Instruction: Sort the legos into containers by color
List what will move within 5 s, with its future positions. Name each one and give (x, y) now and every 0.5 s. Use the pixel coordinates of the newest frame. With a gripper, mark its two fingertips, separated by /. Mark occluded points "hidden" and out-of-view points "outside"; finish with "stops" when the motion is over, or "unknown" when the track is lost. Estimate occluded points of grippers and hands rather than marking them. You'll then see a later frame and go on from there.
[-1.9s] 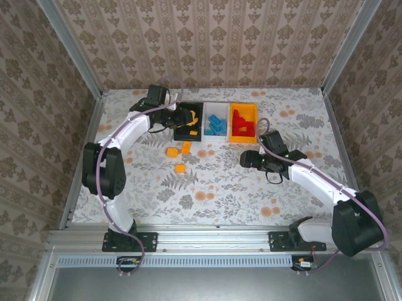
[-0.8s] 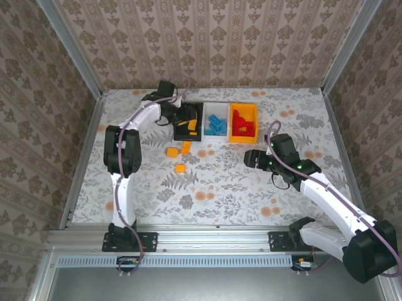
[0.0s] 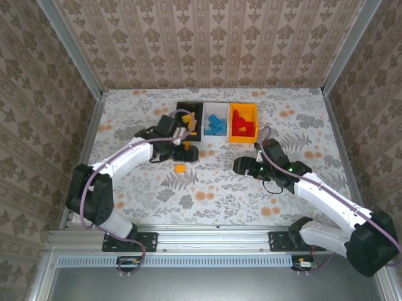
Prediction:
robot's left gripper: (175, 156)/(194, 157) (173, 164)/(194, 168) (170, 168)/(189, 171) (174, 170)/(183, 171) (173, 163)/(181, 163) (161, 145)/(167, 143) (171, 132)/(176, 130) (187, 116)/(193, 114) (190, 112)/(196, 111) (188, 117)/(195, 117) (187, 117)/(195, 117)
robot's right gripper: (236, 166)/(252, 169) (236, 175)/(253, 179) (237, 179)/(256, 182) (237, 178)/(255, 181) (235, 177)/(254, 180) (231, 178)/(249, 180) (224, 172)/(242, 172) (224, 173)/(242, 173) (226, 172)/(245, 173) (227, 174)/(246, 175) (228, 175)/(247, 177)

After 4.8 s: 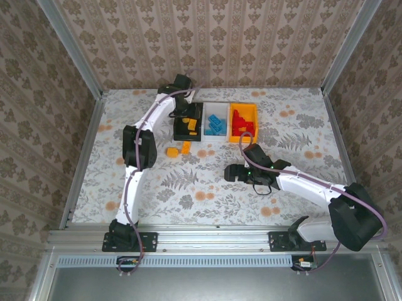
robot's left gripper: (189, 117)/(196, 117) (186, 117)/(196, 118) (182, 118)/(194, 119) (173, 149)/(187, 152) (179, 153)/(192, 156) (181, 146)/(194, 148) (182, 148)/(191, 151) (183, 149)/(189, 150) (182, 150)/(188, 151) (175, 130)/(181, 130) (172, 108)/(178, 108)
robot's right gripper: (228, 175)/(246, 176) (228, 175)/(247, 177) (226, 175)/(245, 177) (218, 174)/(237, 175) (218, 177)/(237, 178) stops

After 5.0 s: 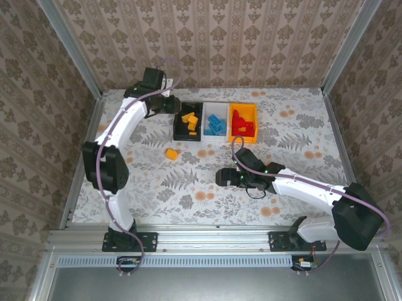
yellow rectangular lego brick: hidden hidden hidden (185, 122) hidden hidden (184, 130) stops
robot's left gripper: (172, 108)/(178, 108) (180, 110)/(186, 110) (182, 115)/(188, 115) (181, 115)/(190, 115) (180, 116)/(192, 117) (167, 128)/(184, 131) (159, 158)/(180, 162) (159, 160)/(178, 162) (165, 155)/(179, 157) (168, 155)/(176, 157) (169, 159)/(178, 160)

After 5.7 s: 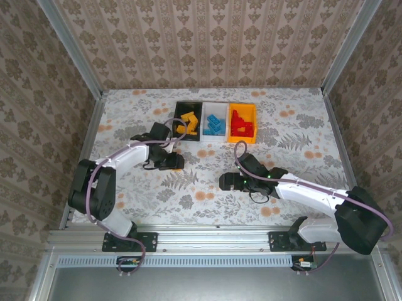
yellow square lego brick: (177, 165) (183, 163) (187, 145) (186, 113) (186, 112) (185, 113) (185, 116) (186, 118) stops
robot's left gripper: (173, 167)/(182, 167) (182, 167)/(189, 165) (188, 148)/(193, 143) (187, 112)/(191, 106) (187, 114)/(192, 109) (184, 111)/(191, 108) (186, 112)/(195, 111) (185, 117)/(195, 116) (185, 116)/(197, 115) (185, 120)/(199, 120) (181, 115)/(200, 115)
robot's right gripper: (223, 183)/(243, 183) (223, 183)/(242, 184) (221, 180)/(241, 181) (223, 180)/(243, 180) (226, 180)/(246, 181) (228, 175)/(247, 174) (231, 171)/(250, 166) (231, 171)/(250, 166) (231, 171)/(250, 166) stops

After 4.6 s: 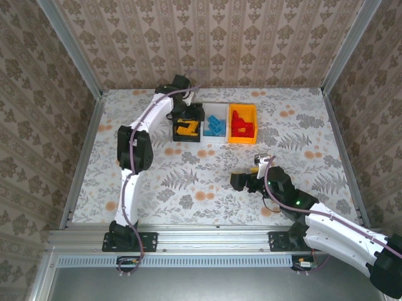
robot's left gripper: (184, 121)/(200, 120) (180, 114)/(200, 114) (163, 115)/(183, 115) (121, 127)/(147, 126) (108, 143)/(133, 139) (111, 140)/(136, 136) (120, 138)/(142, 137) (126, 136)/(147, 137) (129, 139)/(149, 142) (121, 139)/(142, 139) (123, 140)/(145, 141)
robot's right gripper: (232, 173)/(250, 169) (232, 173)/(250, 169) (233, 165)/(253, 158) (263, 116)/(289, 113) (291, 121)/(317, 124) (280, 132)/(302, 135) (276, 133)/(297, 135) (275, 131)/(297, 133) (275, 136)/(296, 138) (275, 138)/(297, 140) (270, 142)/(292, 142)

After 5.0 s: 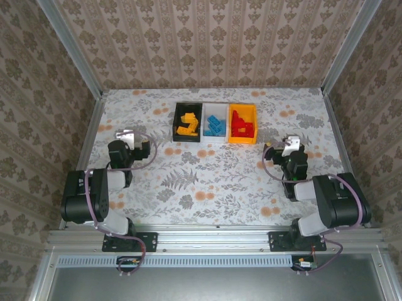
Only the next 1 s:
robot's right gripper: (269, 142)/(291, 142) (268, 135)/(290, 134) (265, 139)/(287, 138)

